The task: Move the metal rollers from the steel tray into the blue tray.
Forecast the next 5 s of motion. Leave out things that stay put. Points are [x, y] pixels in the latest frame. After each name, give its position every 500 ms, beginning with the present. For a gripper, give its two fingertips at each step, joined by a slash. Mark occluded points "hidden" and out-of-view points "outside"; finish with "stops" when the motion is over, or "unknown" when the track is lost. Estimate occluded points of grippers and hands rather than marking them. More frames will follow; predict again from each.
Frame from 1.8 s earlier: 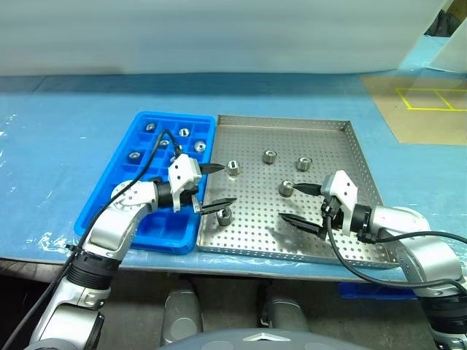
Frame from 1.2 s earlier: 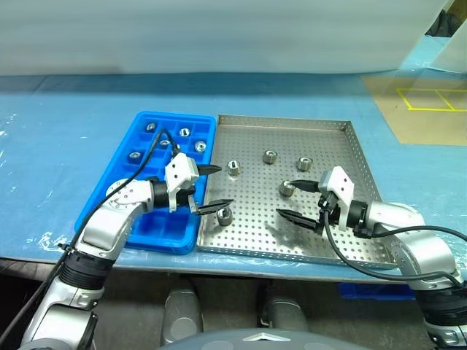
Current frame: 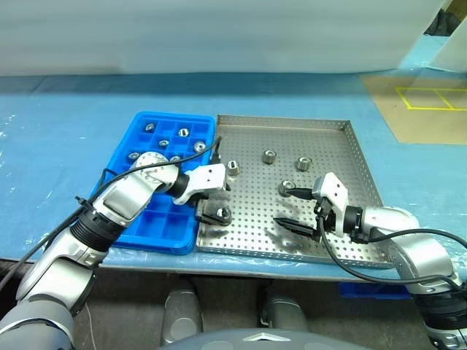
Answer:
metal roller: [224, 217] [224, 217] [224, 219] [227, 219] [226, 219] [225, 218] [232, 210] [227, 171] [197, 156] hidden hidden
metal roller: [233, 168] [233, 168] [233, 168] [234, 168] [234, 168] [236, 168] [236, 168] [235, 168] [235, 168] [241, 168] [243, 168]
metal roller: [270, 157] [270, 157] [270, 157] [271, 157] [270, 157] [272, 157] [272, 157] [270, 157] [272, 157] [278, 157] [281, 157]
metal roller: [304, 164] [304, 164] [304, 164] [306, 165] [305, 164] [307, 165] [307, 166] [305, 164] hidden [315, 167] [316, 167]
left gripper: [231, 190]/[228, 222] [228, 205]/[225, 234] [226, 210]/[223, 232] [225, 196]/[225, 217] [230, 203]/[226, 224] [230, 212]/[224, 228] [238, 205]/[232, 219] [231, 166]/[234, 176] [196, 150]/[207, 157] [131, 156]/[145, 158] [117, 170]/[133, 172]
right gripper: [285, 191]/[273, 219] [285, 193]/[272, 221] [285, 192]/[272, 219] [280, 191]/[269, 218] [278, 190]/[266, 217] [276, 189]/[262, 216] [275, 189]/[261, 215] [268, 180]/[254, 206] [255, 165]/[243, 191] [246, 166]/[236, 192] [246, 168]/[236, 194]

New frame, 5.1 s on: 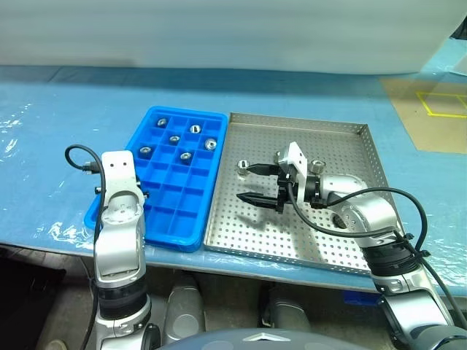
metal roller: [243, 168] [245, 168] [244, 168] [243, 168] [243, 167] [241, 168] [237, 170] [233, 171] [231, 169] [229, 158] [226, 129]
metal roller: [281, 157] [282, 158] [282, 158] [280, 158] [281, 157] [279, 157] [275, 157] stops
left gripper: [117, 174]/[134, 175] [126, 155]/[160, 158] [171, 132]/[206, 144] [215, 131]/[237, 152] [237, 144]/[246, 168] [242, 152]/[245, 174] [242, 157]/[241, 174] [242, 162]/[238, 174] [240, 160]/[237, 171] [238, 148]/[238, 157] [232, 115]/[236, 122]
right gripper: [246, 168]/[236, 195] [245, 168]/[235, 194] [249, 168]/[238, 193] [255, 167]/[242, 191] [256, 170]/[242, 193] [258, 171]/[243, 193] [260, 171]/[244, 193] [263, 171]/[245, 192] [263, 171]/[245, 192] [260, 170]/[243, 192] [255, 170]/[239, 192]

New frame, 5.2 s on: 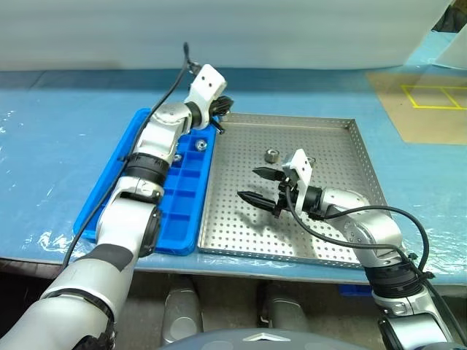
metal roller: hidden hidden [130, 186] [129, 186] [129, 186] [129, 186] [126, 187] [122, 190] [117, 193] [114, 196] [111, 198]
metal roller: [223, 114] [182, 126] hidden hidden hidden [157, 171] [154, 172] [150, 173] [146, 175] [142, 177] [139, 179]
metal roller: hidden hidden hidden hidden hidden hidden hidden [292, 188] [288, 187] [284, 187] [281, 186]
metal roller: [271, 156] [276, 156] hidden hidden hidden [281, 157] [278, 157] [274, 156] [271, 155] hidden hidden
metal roller: [308, 164] [312, 165] [317, 166] [319, 167] [319, 167] [319, 167] [315, 166] [309, 164] [305, 162] [300, 161] [298, 160]
left gripper: [228, 99]/[233, 104] [177, 113]/[189, 117] [151, 142]/[166, 144] [145, 156]/[162, 157] [141, 153]/[168, 154] [172, 138]/[206, 145] [219, 134]/[244, 148] [256, 142]/[268, 159] [272, 155]/[281, 174] [286, 167]/[292, 187] [287, 175]/[293, 193]
right gripper: [252, 170]/[237, 192] [246, 172]/[233, 195] [243, 171]/[232, 195] [242, 170]/[231, 194] [242, 170]/[231, 195] [250, 168]/[238, 192] [269, 169]/[254, 190] [289, 172]/[271, 191] [302, 177]/[282, 194] [314, 182]/[291, 199] [317, 185]/[293, 201]

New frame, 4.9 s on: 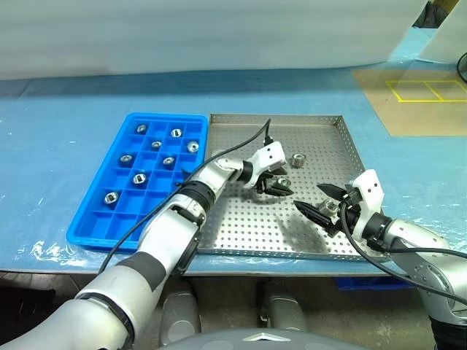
metal roller: [111, 198] [111, 198] [111, 198] [113, 198] [118, 194] [125, 190] hidden [140, 182] [141, 181] [132, 185] [124, 189]
metal roller: [139, 179] [139, 179] [139, 179] [142, 179] [145, 176] hidden [162, 169] [167, 167] [168, 167] [159, 170] [151, 172]
metal roller: [282, 186] [280, 186] [280, 179] [264, 155] [218, 155] [175, 171] [145, 199] [139, 208] hidden hidden hidden
metal roller: hidden [263, 155] [263, 155] [265, 155] [270, 156] [278, 157] hidden hidden hidden hidden [271, 155]
metal roller: [298, 160] [298, 160] [298, 160] [299, 161] hidden [316, 166] [321, 168] hidden hidden hidden [306, 163]
left gripper: [287, 173]/[294, 192] [287, 182]/[291, 197] [287, 174]/[291, 189] [270, 147]/[279, 160] [221, 147]/[235, 157] [170, 161]/[189, 168] [137, 189]/[161, 194] [130, 198]/[155, 202] [134, 180]/[170, 187] [167, 164]/[202, 174] [201, 147]/[233, 161]
right gripper: [317, 185]/[293, 201] [316, 184]/[293, 200] [311, 178]/[287, 195] [289, 166]/[270, 185] [266, 160]/[252, 182] [252, 162]/[241, 184] [243, 164]/[234, 188] [242, 164]/[234, 188] [244, 164]/[236, 187] [264, 160]/[251, 180] [284, 155]/[266, 172]

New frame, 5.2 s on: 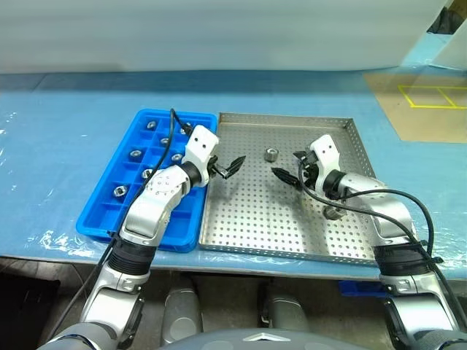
metal roller: [120, 191] [121, 190] [121, 190] [121, 191] [122, 189] [128, 186] [135, 183] [142, 179] hidden hidden [136, 182]
metal roller: [147, 174] [149, 173] [149, 173] [148, 173] [149, 172] [155, 170] [162, 168] [169, 166] [170, 165] [172, 164] [164, 167]
metal roller: hidden hidden hidden hidden [134, 209] [139, 208] [146, 206] [152, 205] hidden hidden hidden
metal roller: [271, 155] [272, 155] [271, 155] [265, 146] [236, 145] [216, 155] [199, 168] [182, 180] [184, 184] [186, 187] hidden
metal roller: [306, 163] hidden hidden hidden hidden hidden hidden [331, 171] [331, 172] [333, 172] hidden
left gripper: [215, 141]/[246, 155] [222, 145]/[248, 164] [223, 150]/[246, 170] [217, 151]/[240, 170] [199, 165]/[225, 184] [186, 177]/[214, 195] [176, 188]/[206, 205] [165, 199]/[197, 214] [173, 190]/[203, 208] [183, 179]/[211, 199] [196, 174]/[220, 195]
right gripper: [293, 153]/[271, 168] [280, 148]/[263, 160] [273, 148]/[262, 157] [268, 141]/[257, 149] [237, 139]/[227, 149] [216, 149]/[207, 161] [199, 161]/[192, 176] [182, 173]/[177, 190] [193, 162]/[186, 182] [207, 149]/[199, 172] [241, 142]/[229, 162]

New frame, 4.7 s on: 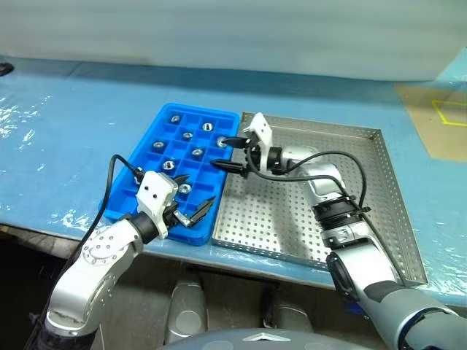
metal roller: [141, 180] [133, 184] [125, 188] [120, 190] [120, 190] [124, 188] [134, 183] [139, 181] [140, 180] [139, 182] [124, 190]
metal roller: [169, 166] [161, 168] [153, 171] [148, 173] [148, 173] [152, 172] [162, 167] [167, 166] [169, 166] hidden [145, 174]
metal roller: hidden hidden hidden [302, 162] [289, 158] [249, 142] [218, 147] [210, 159] [209, 167] [204, 174] hidden
left gripper: [190, 176]/[215, 196] [200, 173]/[223, 194] [209, 170]/[232, 192] [215, 167]/[236, 191] [212, 169]/[233, 192] [196, 173]/[221, 193] [184, 181]/[213, 198] [184, 179]/[212, 196] [188, 171]/[215, 189] [199, 164]/[225, 184] [220, 166]/[242, 189]
right gripper: [221, 141]/[210, 163] [254, 144]/[241, 161] [287, 146]/[271, 160] [304, 151]/[289, 159] [289, 150]/[276, 158] [248, 136]/[237, 144] [217, 141]/[208, 154] [218, 147]/[208, 162] [231, 148]/[220, 166] [255, 149]/[241, 168] [286, 162]/[267, 180]

